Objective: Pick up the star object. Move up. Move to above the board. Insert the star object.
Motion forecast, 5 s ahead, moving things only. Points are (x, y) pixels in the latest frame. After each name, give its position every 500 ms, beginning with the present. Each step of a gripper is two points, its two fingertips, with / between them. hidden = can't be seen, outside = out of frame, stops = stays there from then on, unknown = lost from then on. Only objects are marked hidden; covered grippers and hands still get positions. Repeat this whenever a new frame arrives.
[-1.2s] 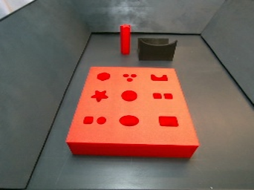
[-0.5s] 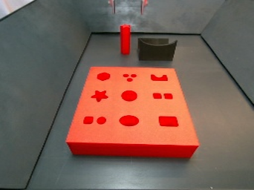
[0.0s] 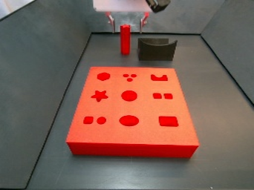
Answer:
red star-shaped peg: (125, 39) (127, 39) (126, 38) (127, 30) (125, 19) hidden hidden hidden (114, 0) (108, 3) (103, 23)
gripper: (140, 32)/(117, 32) (133, 31)/(123, 31) (132, 30)/(122, 30) (134, 23)/(123, 23) (133, 8)/(121, 8) outside outside outside outside outside outside

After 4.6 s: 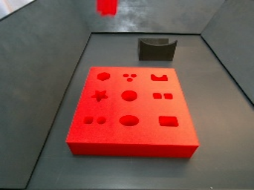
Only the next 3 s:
red star-shaped peg: (107, 3) (102, 29) (99, 51) (101, 63) (101, 72) (98, 74) (95, 75)
gripper: outside (111, 6)/(87, 6) (111, 33)/(89, 34) (113, 50)/(93, 51) (113, 60)/(94, 62) (113, 62)/(94, 64) (106, 63)/(87, 66)

